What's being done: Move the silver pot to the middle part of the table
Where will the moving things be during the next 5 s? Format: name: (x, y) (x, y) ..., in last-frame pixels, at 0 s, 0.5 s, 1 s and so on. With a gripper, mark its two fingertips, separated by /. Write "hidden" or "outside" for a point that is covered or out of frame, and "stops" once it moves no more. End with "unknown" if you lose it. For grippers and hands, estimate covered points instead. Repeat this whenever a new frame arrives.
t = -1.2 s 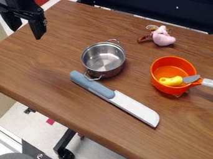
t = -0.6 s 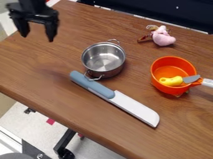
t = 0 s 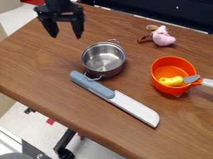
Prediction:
silver pot: (103, 60) (103, 60) (103, 60) (102, 58) (101, 57) (100, 55) (90, 45) (78, 35) (75, 32) (80, 37) (81, 39)
black gripper: (54, 38)/(79, 39) (72, 50)/(97, 53) (78, 61)/(101, 64) (77, 60)/(95, 62) (77, 59)/(89, 60) (76, 57)/(83, 57) (68, 49)/(73, 47) (61, 41)/(65, 38) (62, 40)/(66, 37) (69, 47)/(73, 43) (69, 52)/(76, 46)

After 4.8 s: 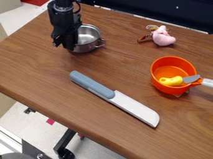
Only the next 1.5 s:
black gripper: (71, 50)/(75, 46) (64, 51)/(76, 42) (55, 33)/(72, 21) (43, 29)/(69, 21)

